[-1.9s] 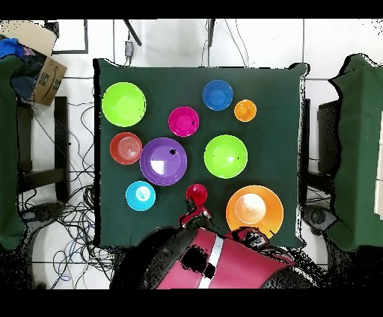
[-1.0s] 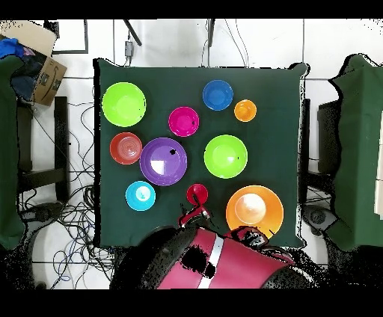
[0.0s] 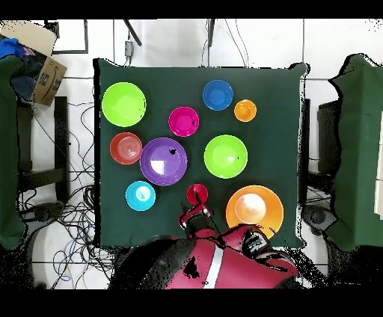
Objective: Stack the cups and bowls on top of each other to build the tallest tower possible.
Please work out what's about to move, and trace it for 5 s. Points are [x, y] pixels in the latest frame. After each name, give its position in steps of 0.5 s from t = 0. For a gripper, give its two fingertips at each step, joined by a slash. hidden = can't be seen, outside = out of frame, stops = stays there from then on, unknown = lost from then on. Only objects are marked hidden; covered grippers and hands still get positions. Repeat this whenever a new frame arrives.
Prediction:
gripper: [184, 199]/[193, 193] [182, 193]/[192, 187] [183, 190]/[193, 184] [182, 183]/[192, 177] [178, 174]/[188, 168] [185, 167]/[195, 161] [198, 163]/[209, 159] [215, 158]/[227, 154] [215, 143]/[226, 140] [205, 134]/[215, 129] [211, 126]/[222, 120]

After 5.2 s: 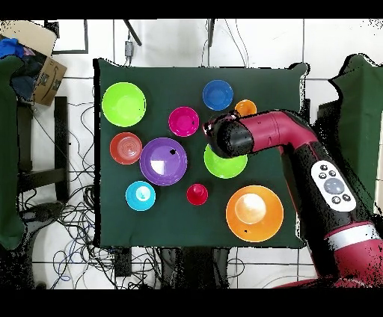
small orange cup: [245, 111] hidden hidden [245, 111] [247, 110] [247, 115] [241, 119] [237, 121] [237, 121] [237, 121] hidden
gripper: [214, 119]/[225, 114] [224, 108]/[235, 103] [234, 110]/[245, 104] [237, 114]/[248, 110] [243, 119]/[253, 114] [242, 124]/[253, 120] [230, 128]/[241, 124] [214, 128]/[224, 123] [209, 123]/[219, 118] [215, 119]/[225, 113] [228, 118]/[237, 112]

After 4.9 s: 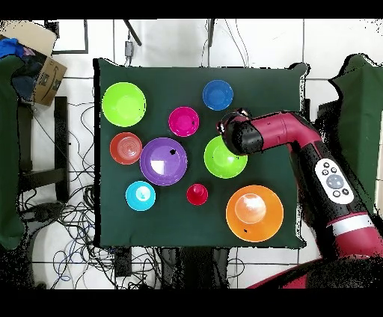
small orange cup: hidden hidden hidden [248, 125] [249, 125] [243, 123] [240, 123] [236, 121] [231, 122] [224, 134] [229, 153]
gripper: [225, 118]/[234, 111] [234, 119]/[243, 111] [246, 120]/[255, 113] [252, 128]/[261, 121] [251, 125]/[260, 118] [252, 117]/[254, 116] [250, 116]/[250, 116] [247, 115]/[247, 115] [242, 117]/[242, 117] [234, 130]/[234, 130] [239, 152]/[239, 152]

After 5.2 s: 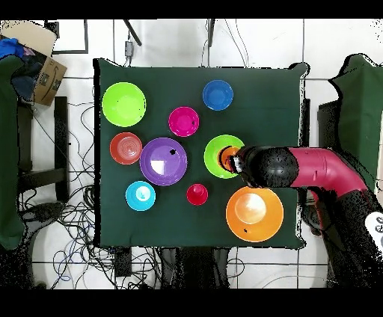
small orange cup: [231, 159] [226, 169] [218, 183] [209, 194] [203, 196] [202, 194] [200, 194] [200, 195] [200, 193] [197, 189] [193, 184]
gripper: [241, 156]/[241, 156] [237, 166]/[237, 166] [229, 181]/[229, 181] [220, 193]/[220, 193] [215, 191]/[215, 191] [214, 188]/[214, 188] [212, 188]/[212, 188] [210, 189]/[210, 189] [210, 186]/[210, 186] [207, 183]/[207, 183] [203, 175]/[203, 175]

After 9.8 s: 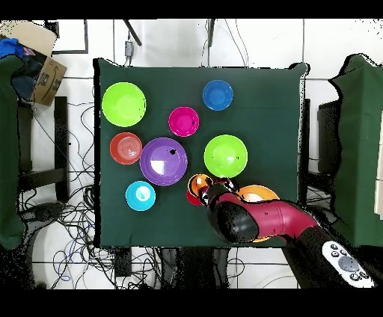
small orange cup: [200, 186] [201, 187] [201, 192] [202, 198] [203, 206] [202, 211] [200, 214] [200, 215] [200, 214] [197, 214] [196, 214]
gripper: [209, 178]/[209, 178] [210, 180]/[210, 180] [209, 185]/[209, 185] [211, 192]/[211, 192] [212, 199]/[212, 199] [209, 205]/[209, 205] [208, 207]/[208, 207] [208, 207]/[208, 207] [208, 206]/[208, 206] [205, 205]/[205, 205] [204, 205]/[204, 205]

